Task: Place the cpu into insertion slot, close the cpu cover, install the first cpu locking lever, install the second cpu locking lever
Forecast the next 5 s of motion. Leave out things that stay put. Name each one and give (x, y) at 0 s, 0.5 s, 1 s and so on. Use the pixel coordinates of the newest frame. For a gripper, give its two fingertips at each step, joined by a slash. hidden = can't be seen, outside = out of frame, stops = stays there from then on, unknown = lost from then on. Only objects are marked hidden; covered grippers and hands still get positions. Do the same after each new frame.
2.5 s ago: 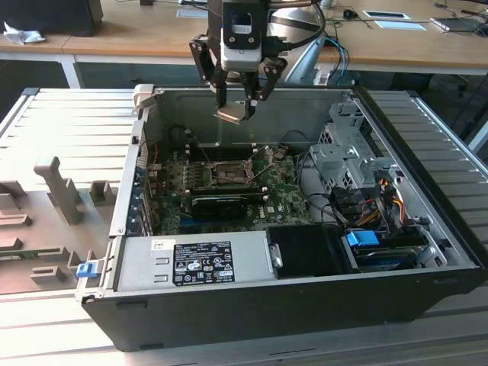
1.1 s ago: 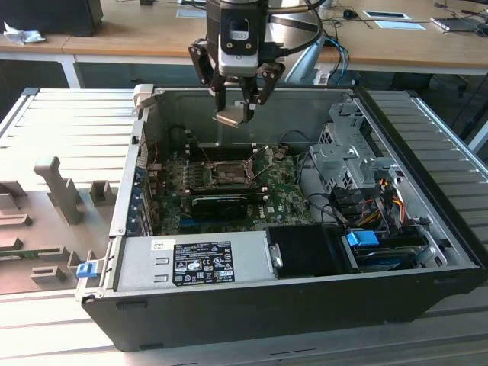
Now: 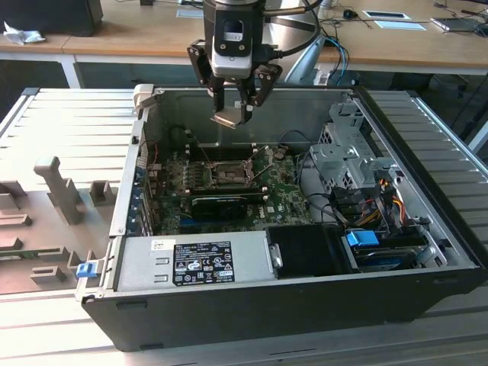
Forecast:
silver CPU chip: (230, 117) (230, 117) (230, 117) (231, 118) (231, 119) (231, 121) (232, 123) (232, 124) (232, 126) (232, 129) (232, 132)
gripper: (244, 122)/(221, 112) (244, 122)/(222, 112) (244, 123)/(223, 112) (244, 124)/(224, 112) (244, 126)/(225, 113) (243, 129)/(228, 116) (243, 132)/(230, 117) (242, 133)/(231, 118) (242, 137)/(232, 121) (241, 140)/(234, 124) (240, 143)/(235, 126)

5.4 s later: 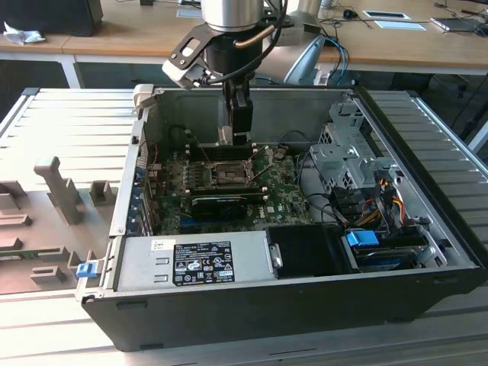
silver CPU chip: (232, 135) (232, 140) (232, 146) (232, 151) (231, 156) (231, 159) (230, 162) (230, 165) (230, 169) stops
gripper: (239, 145)/(236, 129) (239, 149)/(236, 133) (238, 155)/(235, 139) (238, 160)/(234, 144) (237, 165)/(233, 149) (236, 169)/(232, 153) (235, 170)/(232, 155) (234, 174)/(231, 159) (233, 178)/(231, 163) stops

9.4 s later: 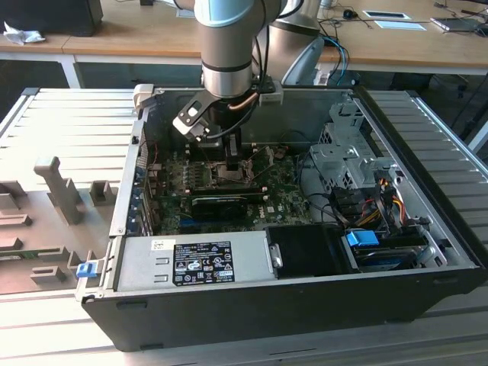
gripper: (233, 171)/(233, 169) (233, 169)/(233, 168) (233, 167)/(233, 167) (234, 167)/(234, 167) (237, 167)/(237, 167) (237, 166)/(237, 165) (237, 163)/(237, 163) (237, 160)/(237, 160) (238, 155)/(238, 155) (238, 149)/(238, 149) (242, 149)/(242, 149)

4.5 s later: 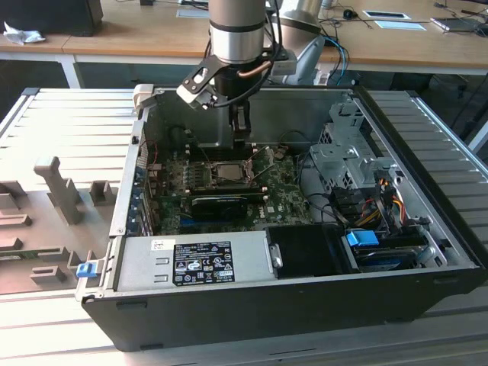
gripper: (238, 149)/(238, 149) (242, 149)/(242, 149) (244, 149)/(244, 149) (246, 149)/(246, 149) (248, 149)/(248, 149) (249, 149)/(249, 149) (251, 149)/(251, 149) (252, 149)/(252, 149) (254, 149)/(254, 149) stops

